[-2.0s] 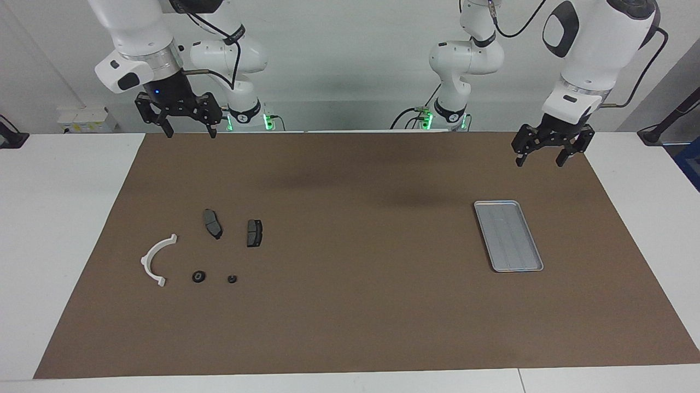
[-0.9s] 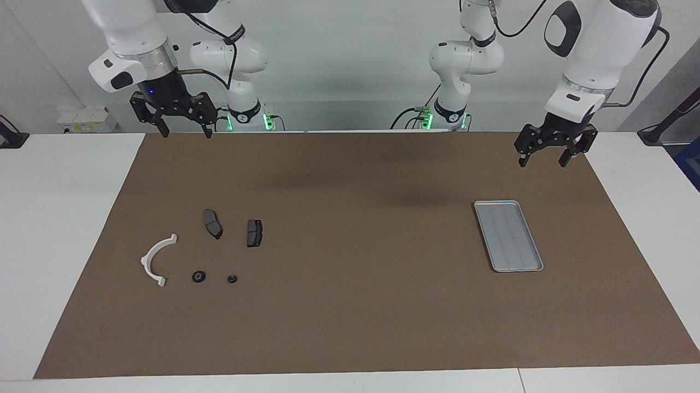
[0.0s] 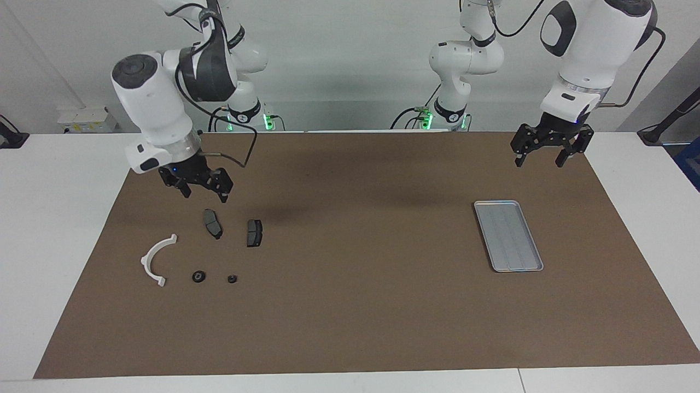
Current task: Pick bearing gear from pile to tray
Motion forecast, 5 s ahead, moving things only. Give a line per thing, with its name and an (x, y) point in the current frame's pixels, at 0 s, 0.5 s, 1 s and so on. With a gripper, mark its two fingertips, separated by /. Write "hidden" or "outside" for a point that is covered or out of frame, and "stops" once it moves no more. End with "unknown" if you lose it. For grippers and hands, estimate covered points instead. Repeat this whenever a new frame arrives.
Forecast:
small black bearing gear: (232, 278) (232, 278) (232, 278) (232, 278) (232, 278) (245, 250) (304, 206) (377, 200) (386, 221) (381, 224) (378, 225)
robot's left gripper: (521, 164)/(559, 163) (521, 164)/(559, 163) (522, 164)/(560, 164) (522, 164)/(560, 164) (523, 165)/(560, 164) (524, 166)/(562, 165) (524, 166)/(562, 166) (528, 168)/(566, 167) (529, 169)/(567, 168) (528, 169)/(566, 168) (492, 178)/(528, 177)
robot's right gripper: (190, 195)/(224, 200) (208, 246)/(237, 254) (217, 270)/(244, 281) (223, 277)/(241, 285) (228, 281)/(235, 284) (226, 260)/(234, 263) (306, 198)/(313, 202) (369, 198)/(375, 203) (379, 222)/(383, 227) (376, 226)/(381, 231) (336, 217)/(356, 238)

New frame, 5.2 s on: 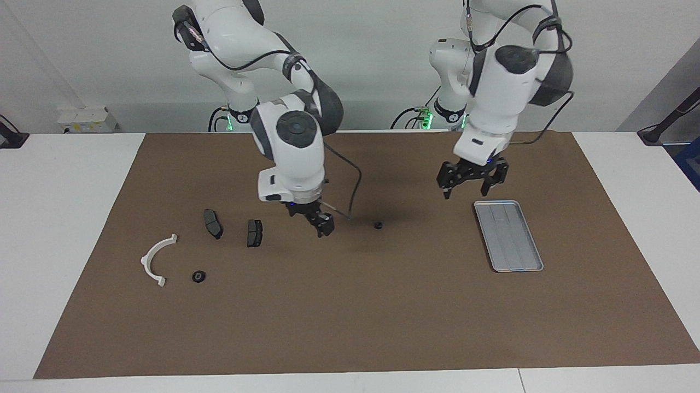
small black bearing gear: (378, 225) (378, 225) (378, 225) (378, 225) (378, 225) (378, 225) (384, 226) (479, 207) (516, 208) (513, 212) (508, 214)
large black bearing gear: (198, 276) (198, 276) (198, 276) (198, 276) (198, 276) (198, 276) (197, 267) (241, 230) (327, 210) (375, 220) (384, 233)
robot's left gripper: (445, 199)/(479, 195) (390, 237)/(419, 230) (375, 234)/(403, 228) (372, 234)/(397, 228) (371, 233)/(396, 227) (365, 229)/(386, 224) (377, 230)/(384, 228) (478, 204)/(487, 204) (525, 212)/(533, 212) (510, 214)/(518, 215) (505, 216)/(512, 216)
robot's right gripper: (291, 216)/(318, 235) (190, 247)/(224, 253) (176, 272)/(210, 274) (180, 281)/(212, 283) (182, 279)/(208, 281) (190, 278)/(202, 280) (190, 273)/(202, 274) (209, 232)/(222, 234) (329, 205)/(339, 211) (372, 218)/(380, 225) (378, 233)/(386, 240)

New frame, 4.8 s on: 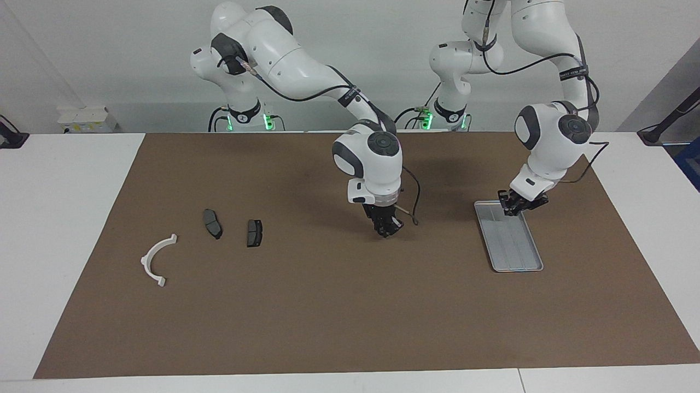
large black bearing gear: (386, 231) (381, 234) (378, 236) (378, 236) (378, 236) (378, 236) (378, 236) (378, 236) (380, 236) (419, 232) (513, 223)
robot's left gripper: (508, 214)/(515, 214) (502, 218)/(509, 219) (498, 220)/(509, 220) (462, 218)/(488, 216) (381, 209)/(405, 205) (368, 229)/(391, 224) (370, 235)/(393, 231) (371, 237)/(390, 233) (375, 237)/(385, 235) (399, 236)/(411, 233) (515, 218)/(527, 218)
robot's right gripper: (378, 230)/(386, 236) (377, 234)/(385, 240) (355, 234)/(374, 252) (298, 231)/(326, 247) (233, 249)/(270, 251) (194, 247)/(233, 242) (175, 197)/(217, 193) (171, 146)/(213, 144) (168, 153)/(210, 151) stops

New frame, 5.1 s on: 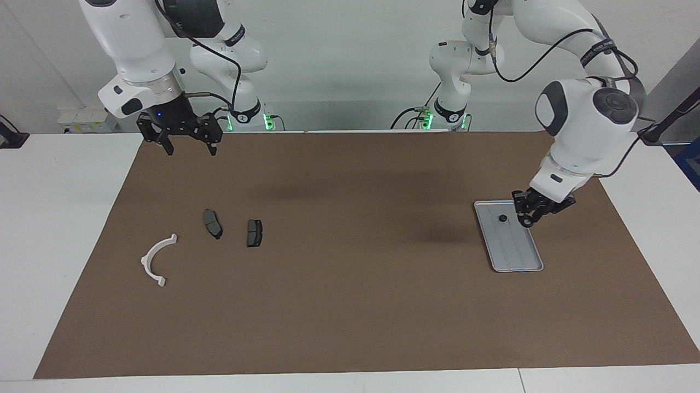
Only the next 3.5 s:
large black bearing gear: (526, 222) (529, 242) (519, 247) (511, 246) stops
robot's left gripper: (526, 219)/(538, 220) (527, 240)/(538, 241) (516, 245)/(527, 245) (507, 245)/(517, 245) (506, 242)/(538, 243) (541, 203)/(574, 198) (526, 143)/(561, 139) (521, 143)/(558, 140)

